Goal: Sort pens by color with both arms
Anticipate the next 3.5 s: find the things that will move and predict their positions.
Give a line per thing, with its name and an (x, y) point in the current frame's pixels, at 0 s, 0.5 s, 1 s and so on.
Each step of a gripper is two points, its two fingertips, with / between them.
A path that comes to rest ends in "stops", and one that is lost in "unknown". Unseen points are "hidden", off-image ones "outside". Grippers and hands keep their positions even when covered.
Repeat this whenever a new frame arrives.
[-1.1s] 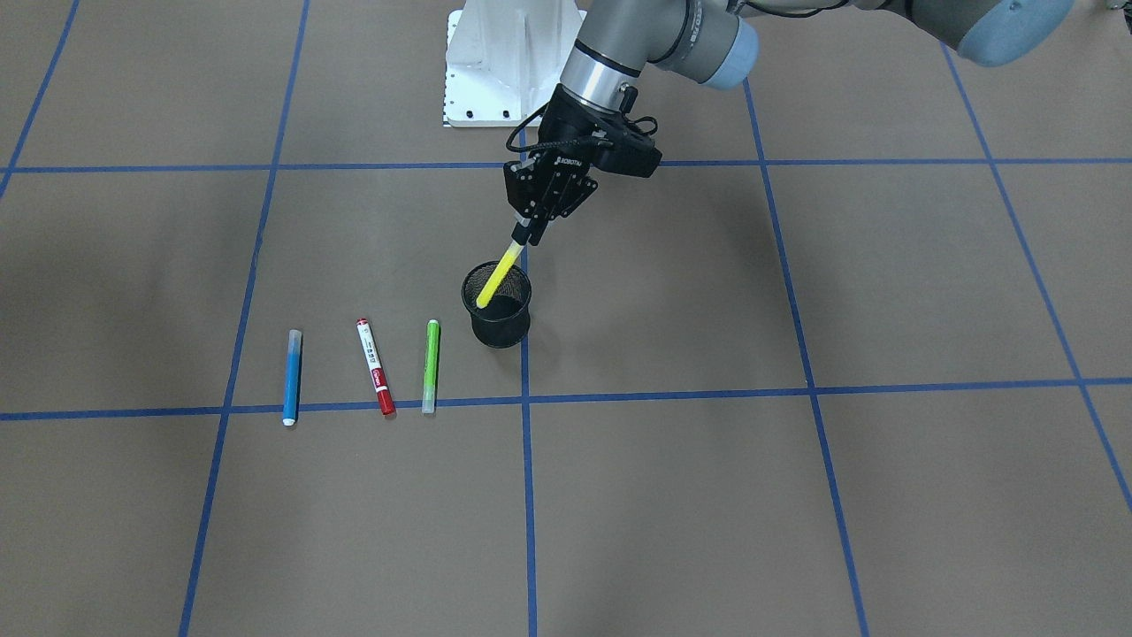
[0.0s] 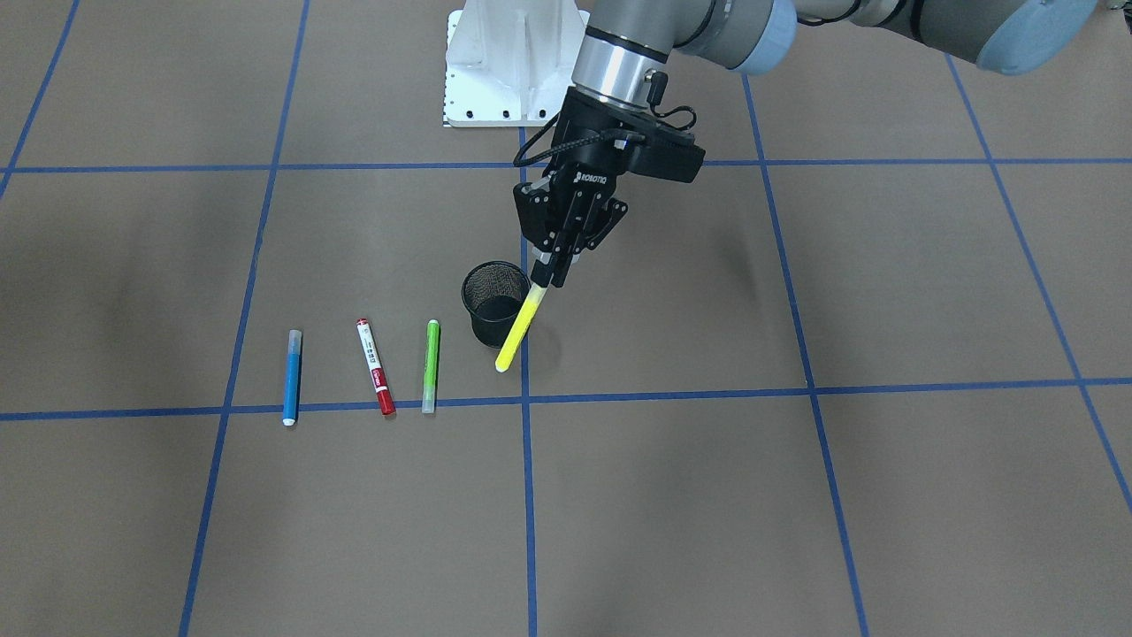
yellow pen: (522, 324) (511, 356) (500, 387) stops
robot's left gripper: (552, 283)/(541, 284) (511, 358)/(500, 359) (508, 366)/(495, 367) (531, 348)/(469, 352) (565, 323)/(492, 322) (732, 298)/(652, 303) (883, 325)/(799, 330) (1010, 359)/(924, 357)

